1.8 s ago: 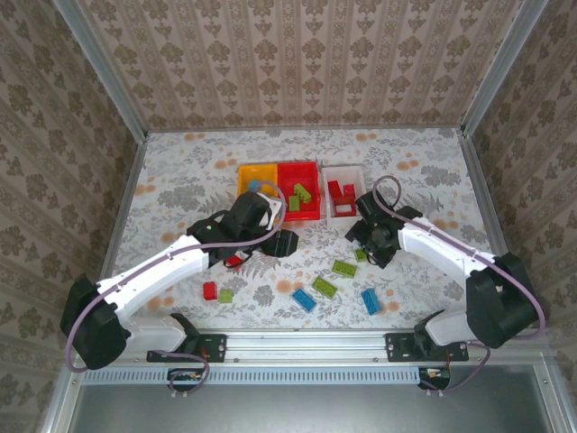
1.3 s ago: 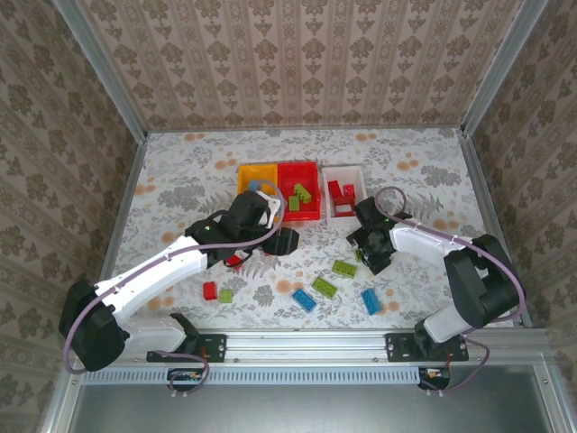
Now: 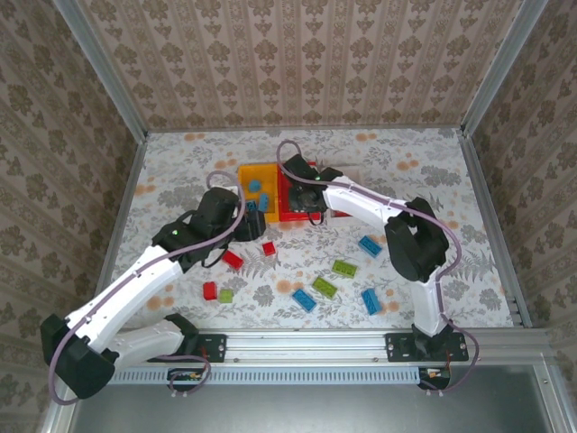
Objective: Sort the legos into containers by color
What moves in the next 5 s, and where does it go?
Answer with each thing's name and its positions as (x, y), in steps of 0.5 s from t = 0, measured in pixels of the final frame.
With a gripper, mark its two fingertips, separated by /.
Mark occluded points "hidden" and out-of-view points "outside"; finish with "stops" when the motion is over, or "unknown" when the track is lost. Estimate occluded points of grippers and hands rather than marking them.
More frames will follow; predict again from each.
long blue brick: (304, 300) (304, 300) (304, 300) (306, 300) (307, 299) (304, 286) (277, 227) (255, 187) (260, 186) stops
robot's left gripper: (237, 221)/(259, 219) (213, 247)/(234, 240) (234, 271)/(255, 267) (271, 297)/(292, 286) (290, 303)/(307, 288) (300, 297)/(306, 291) (263, 220)/(271, 215) (249, 180)/(257, 177) (254, 179)/(266, 176) (245, 177)/(261, 173) (214, 232)/(233, 228)
robot's right gripper: (298, 204)/(306, 205) (290, 203)/(309, 202) (296, 216)/(318, 210) (318, 253)/(338, 242) (329, 262)/(349, 251) (330, 263)/(350, 253) (317, 251)/(336, 240) (295, 224)/(316, 214) (300, 217)/(322, 210) (300, 228)/(321, 218) (266, 248)/(286, 238)

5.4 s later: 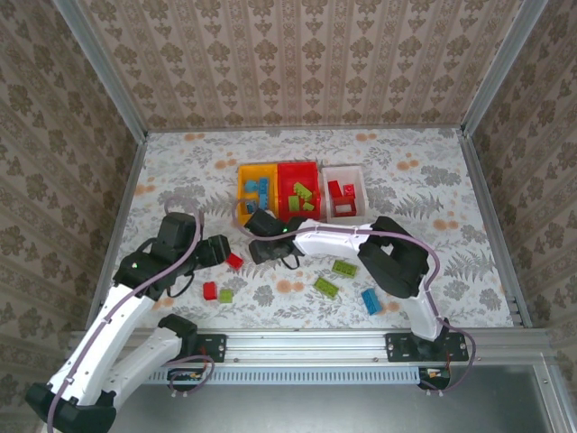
robot's left gripper: (204, 250)/(224, 245) (207, 252)/(226, 247) (259, 229)/(278, 231) (285, 214)/(304, 217) (275, 228)/(295, 231) (220, 289)/(242, 288) (210, 309)/(231, 304) (219, 301)/(234, 299) (235, 282)/(245, 281) (277, 217)/(286, 217) (290, 202)/(299, 202)
robot's right gripper: (259, 252)/(278, 245) (270, 250)/(279, 247) (331, 210)/(341, 210) (337, 188)/(350, 190) (327, 181)/(345, 183) (291, 247)/(311, 236) (282, 263)/(300, 250) (281, 262)/(297, 250) (287, 252)/(305, 241) (326, 206)/(348, 206) (335, 205)/(357, 206)

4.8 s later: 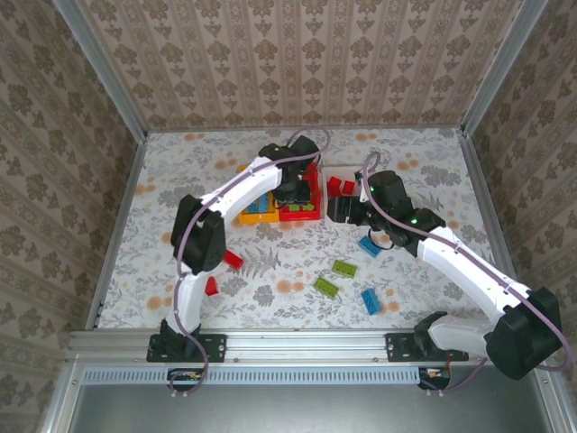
long red brick: (232, 260) (232, 260) (232, 260) (232, 260) (232, 259) (233, 258) (308, 192) hidden hidden hidden hidden
robot's left gripper: (289, 203)/(299, 203) (288, 202)/(303, 203) (285, 201)/(304, 201) (222, 230)/(243, 226) (184, 259)/(203, 251) (180, 266)/(198, 258) (246, 239)/(265, 238) (291, 220)/(309, 223) (306, 228)/(324, 236) (344, 225)/(365, 230) (352, 249)/(375, 244)
robot's right gripper: (331, 205)/(353, 205) (339, 212)/(362, 214) (356, 238)/(380, 239) (279, 276)/(298, 258) (234, 274)/(251, 254) (233, 261)/(238, 256) (305, 194)/(313, 191) (335, 180)/(344, 181) (329, 182)/(346, 184) (383, 183)/(407, 189) (409, 208)/(436, 215)

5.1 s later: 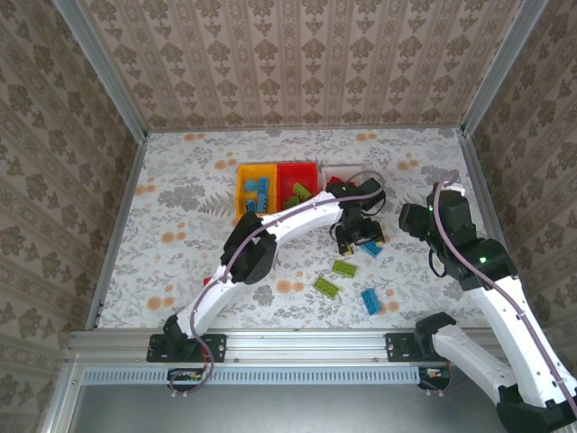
long blue brick: (370, 245) (370, 245) (367, 247) (354, 247) (341, 248) (331, 248) (332, 248) (324, 242) (292, 216) (260, 191) (254, 187)
robot's left gripper: (352, 252)/(375, 245) (357, 255)/(375, 245) (361, 252)/(368, 248) (337, 251)/(338, 250) (324, 243)/(331, 239) (322, 248)/(342, 238) (326, 252)/(337, 247) (320, 247)/(328, 244) (254, 198)/(262, 195) (247, 185)/(255, 183) (244, 187)/(261, 183)
robot's right gripper: (410, 210)/(437, 217) (408, 213)/(435, 219) (406, 216)/(432, 222) (399, 219)/(424, 224) (392, 221)/(416, 225) (390, 222)/(414, 226) (389, 224)/(413, 228) (371, 224)/(393, 223) (295, 241)/(314, 227) (273, 225)/(293, 213) (272, 229)/(292, 218)

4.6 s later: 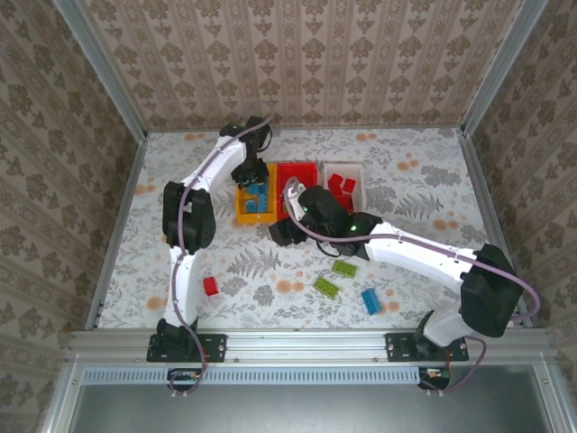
chunky red brick: (210, 286) (210, 286) (210, 286) hidden hidden hidden hidden hidden (350, 188) stops
robot's left gripper: (247, 187)/(256, 184) (243, 184)/(259, 180) (183, 214)/(200, 206) (150, 250)/(168, 240) (145, 259)/(164, 250) (172, 239)/(191, 232) (260, 206)/(278, 204) (293, 204)/(309, 204) (313, 239)/(330, 249) (350, 283)/(353, 306) (368, 276)/(364, 301)
robot's right gripper: (273, 227)/(293, 215) (269, 233)/(289, 221) (218, 279)/(238, 260) (200, 291)/(225, 274) (206, 285)/(217, 279) (246, 255)/(256, 251) (341, 187)/(352, 188) (341, 181)/(357, 182) (343, 167)/(367, 169) (391, 194)/(420, 202) (400, 208)/(429, 218)

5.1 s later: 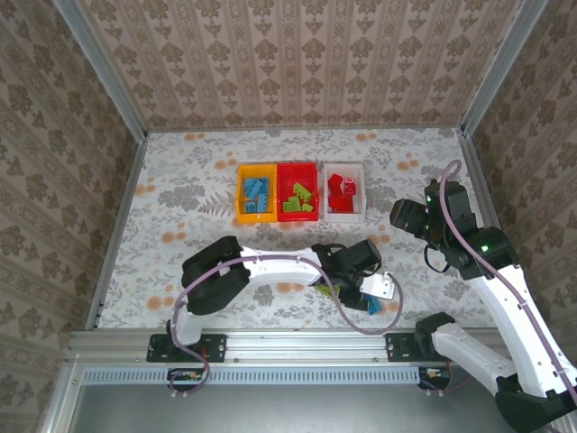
long blue brick: (371, 301) (373, 303) (372, 306) (374, 305) (370, 263) (300, 194) (258, 196) (259, 193) (260, 191) hidden hidden
robot's left gripper: (371, 277)/(366, 302) (378, 286)/(372, 309) (373, 297)/(370, 312) (371, 302)/(370, 309) (366, 263)/(368, 271) (297, 202)/(303, 207) (255, 189)/(262, 189) (253, 196)/(268, 193) (249, 196)/(269, 191) (255, 221)/(276, 219) (268, 223)/(288, 222)
robot's right gripper: (400, 209)/(428, 220) (397, 209)/(425, 220) (396, 209)/(422, 220) (394, 210)/(419, 220) (395, 208)/(418, 213) (356, 235)/(374, 233) (295, 215)/(314, 208) (297, 222)/(317, 215) (331, 257)/(355, 249) (335, 273)/(359, 261) (345, 265)/(358, 259)

